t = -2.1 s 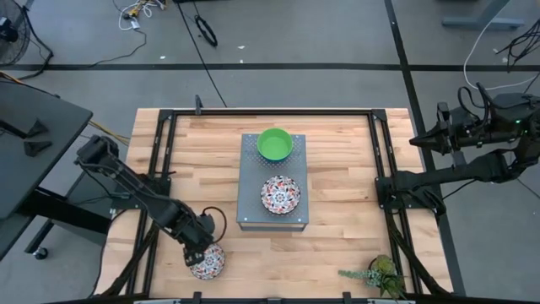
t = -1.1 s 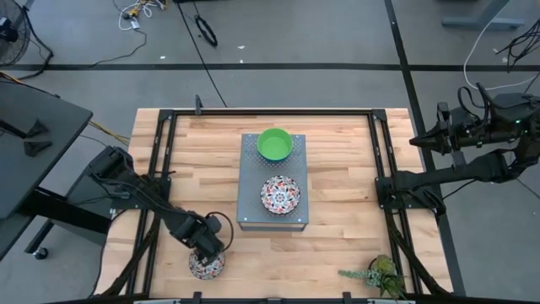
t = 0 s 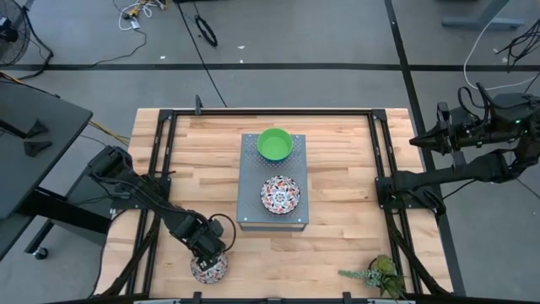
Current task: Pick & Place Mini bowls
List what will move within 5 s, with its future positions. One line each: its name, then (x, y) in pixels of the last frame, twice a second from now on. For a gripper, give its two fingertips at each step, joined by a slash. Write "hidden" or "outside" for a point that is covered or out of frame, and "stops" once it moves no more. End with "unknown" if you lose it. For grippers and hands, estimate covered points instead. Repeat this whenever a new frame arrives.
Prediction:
floral patterned mini bowl: (209, 266) (224, 248) (238, 230) (252, 215) (264, 204) (276, 194) (279, 185) (278, 184) (282, 189) (280, 193) (279, 194)
robot's left gripper: (201, 251)/(202, 252) (202, 253)/(202, 254) (222, 231)/(222, 232) (250, 187)/(250, 188) (268, 173)/(268, 173) (272, 182)/(273, 182) (270, 174)/(270, 174) (266, 171)/(267, 172) (271, 180)/(271, 180) stops

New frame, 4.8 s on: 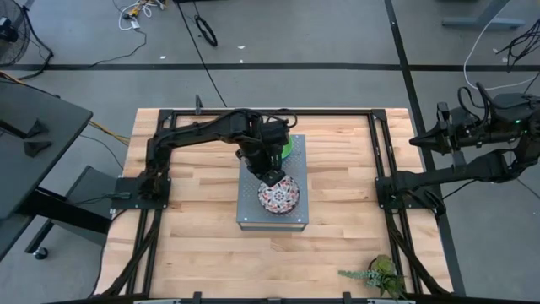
robot's left gripper: (267, 182)/(267, 182) (268, 181)/(269, 182) (268, 180)/(270, 182) (266, 178)/(271, 183) (266, 176)/(271, 181) (265, 176)/(272, 184) (259, 168)/(265, 176) (274, 167)/(274, 169) (290, 169)/(290, 170) (294, 175)/(294, 175) (300, 175)/(300, 175)

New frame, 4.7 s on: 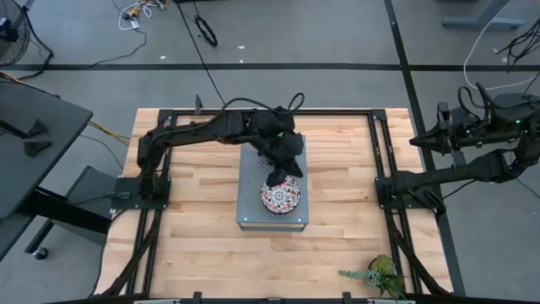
robot's left gripper: (302, 175)/(302, 175) (294, 175)/(294, 175) (282, 178)/(282, 178) (273, 180)/(273, 180) (273, 181)/(273, 181) (271, 190)/(271, 190) (270, 191)/(270, 191) (269, 188)/(269, 188) (269, 186)/(269, 186) (261, 176)/(261, 176) (255, 177)/(255, 177)

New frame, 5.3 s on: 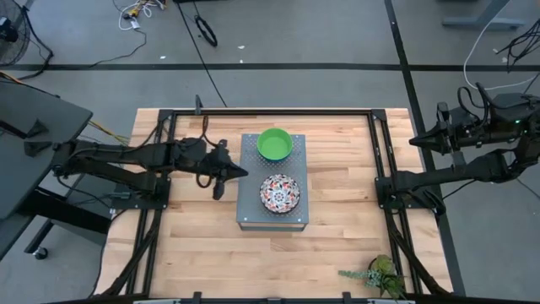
robot's left gripper: (249, 173)/(249, 173) (236, 171)/(236, 171) (221, 180)/(221, 180) (214, 187)/(214, 187) (210, 186)/(210, 186) stops

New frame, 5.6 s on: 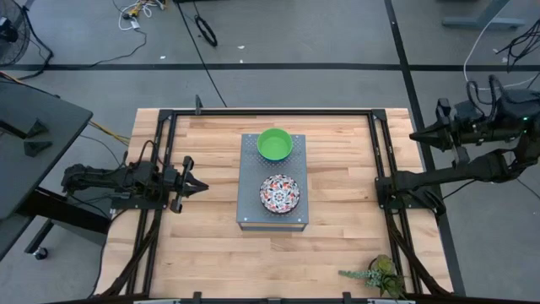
robot's right gripper: (409, 138)/(409, 138) (388, 114)/(388, 114) (351, 137)/(351, 136) (358, 148)/(358, 147) (354, 157)/(354, 157) (354, 160)/(354, 160) (358, 161)/(358, 161) (350, 165)/(350, 165) (340, 172)/(340, 172) stops

